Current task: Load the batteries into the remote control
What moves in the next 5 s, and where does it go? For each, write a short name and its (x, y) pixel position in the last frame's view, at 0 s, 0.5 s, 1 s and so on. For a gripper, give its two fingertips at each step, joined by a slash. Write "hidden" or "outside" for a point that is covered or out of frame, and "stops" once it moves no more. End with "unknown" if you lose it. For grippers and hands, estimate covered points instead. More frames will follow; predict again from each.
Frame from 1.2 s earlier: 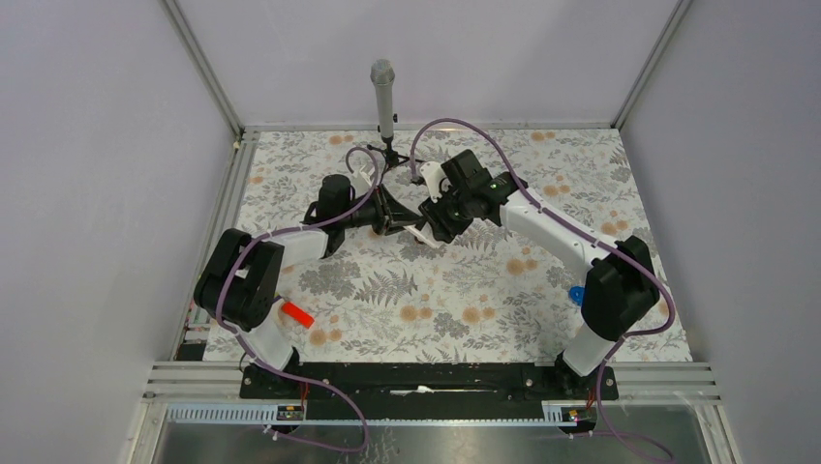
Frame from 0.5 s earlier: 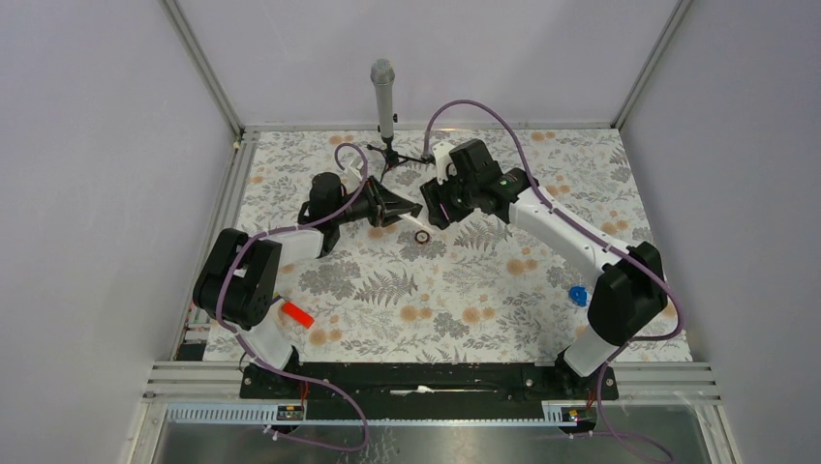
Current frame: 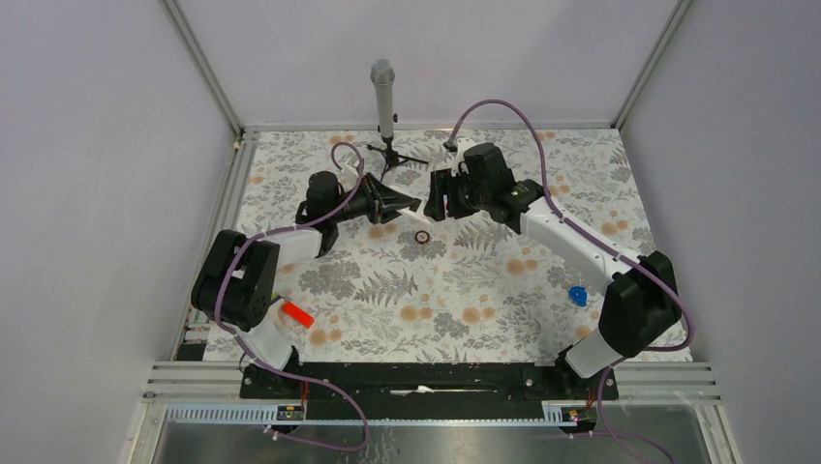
white and red remote control: (413, 213) (409, 198) (409, 186) (409, 186) (409, 184) stops
robot's left gripper: (415, 204)/(416, 200) (411, 193)/(410, 188) (408, 179)/(407, 174) stops
robot's right gripper: (425, 212)/(446, 207) (421, 199)/(444, 195) (419, 184)/(438, 182) (417, 186)/(439, 185) (417, 189)/(438, 189) (418, 190)/(436, 192) (413, 186)/(428, 192) (415, 179)/(424, 190) (428, 178)/(434, 189) (428, 179)/(431, 185) (426, 179)/(430, 182)

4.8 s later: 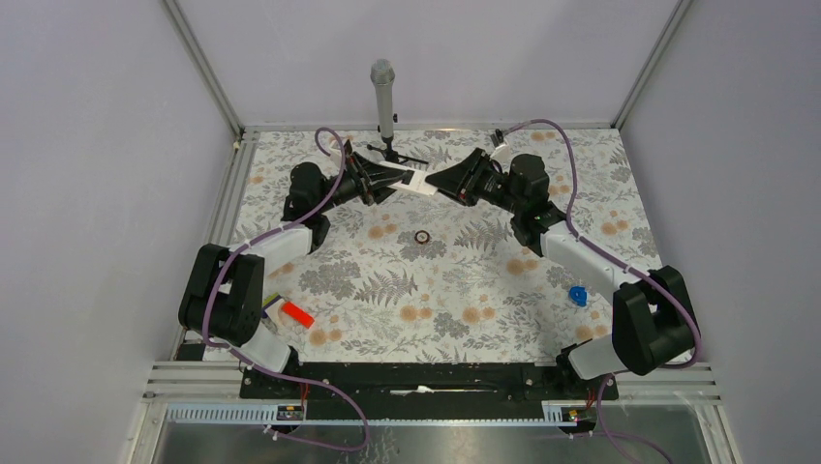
white and red remote control: (412, 179) (411, 177) (407, 171) (407, 182) (403, 187) (403, 195) (399, 193) (459, 179) hidden hidden (504, 222)
robot's left gripper: (409, 177)/(408, 173) (408, 175)/(407, 171) (406, 170)/(405, 165) (406, 175)/(407, 171) (404, 184)/(406, 183) (404, 193)/(405, 193) (401, 194)/(405, 194) (348, 179)/(377, 177) (324, 182)/(358, 179) (319, 192)/(354, 189) (301, 184)/(339, 179)
robot's right gripper: (426, 179)/(429, 182) (424, 176)/(427, 179) (420, 168)/(424, 171) (416, 177)/(436, 182) (433, 186)/(444, 177) (416, 211)/(417, 205) (410, 211)/(411, 209) (465, 197)/(471, 196) (515, 223)/(521, 222) (502, 233)/(517, 228) (490, 206)/(527, 205)

